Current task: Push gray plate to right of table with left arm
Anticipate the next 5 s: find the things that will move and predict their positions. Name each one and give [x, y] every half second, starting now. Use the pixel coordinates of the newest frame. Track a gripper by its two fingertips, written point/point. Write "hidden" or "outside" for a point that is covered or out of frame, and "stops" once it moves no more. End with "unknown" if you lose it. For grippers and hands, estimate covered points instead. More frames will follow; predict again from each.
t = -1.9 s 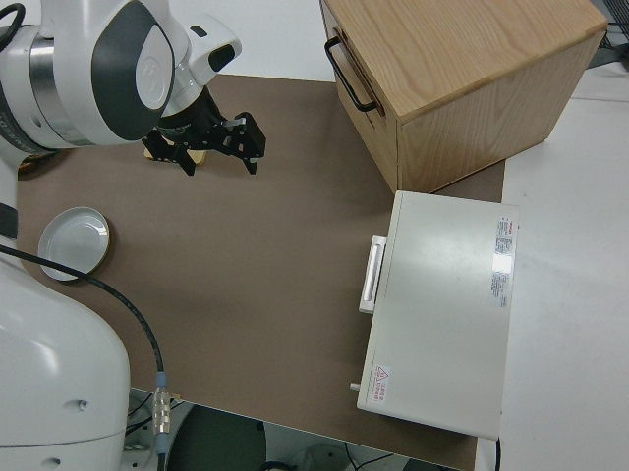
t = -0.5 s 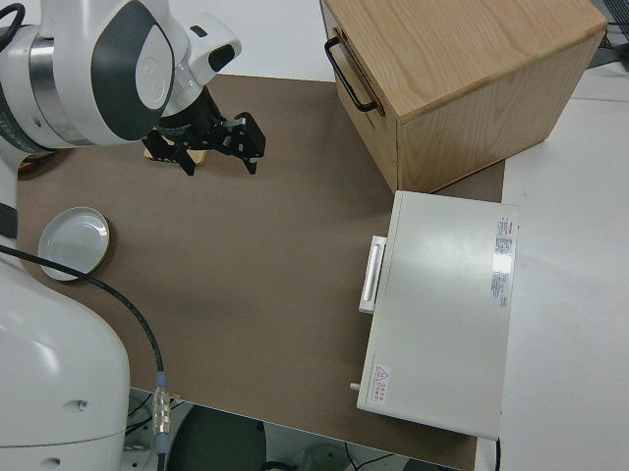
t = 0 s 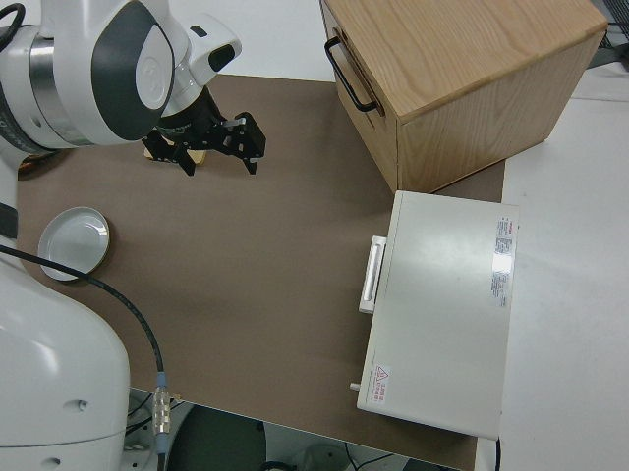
gray plate: [74, 243] [74, 243] [74, 243] [74, 243] [75, 242] [76, 241] [77, 240] [79, 239] [80, 238] [95, 237] [118, 235]
left gripper: outside outside [46, 222]/[10, 232] [53, 234]/[18, 240] [55, 238]/[27, 243] [54, 239]/[37, 243] [53, 240]/[47, 244] [54, 240]/[50, 244] [55, 240]/[52, 244] [69, 243]/[66, 247] [91, 246]/[88, 250]

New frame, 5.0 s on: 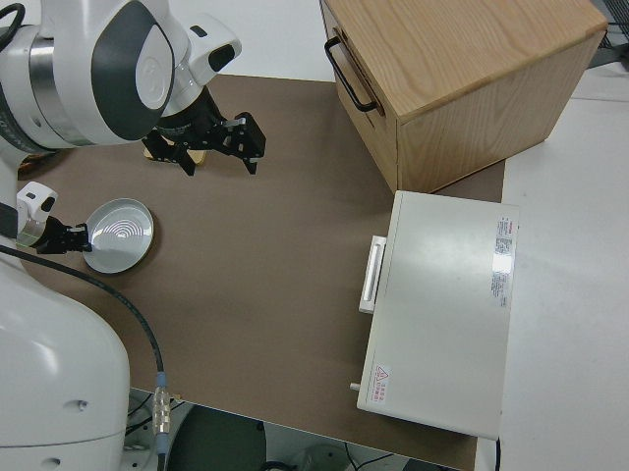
gray plate: [118, 235] [145, 246] [160, 251] [170, 254] [179, 257] stops
left gripper: [91, 246]/[88, 250] [119, 260]/[116, 263] [133, 266]/[130, 270] [142, 270]/[138, 274] [150, 274]/[146, 278] [160, 268]/[133, 284] [125, 238]/[91, 256] [69, 195]/[34, 210] outside outside outside

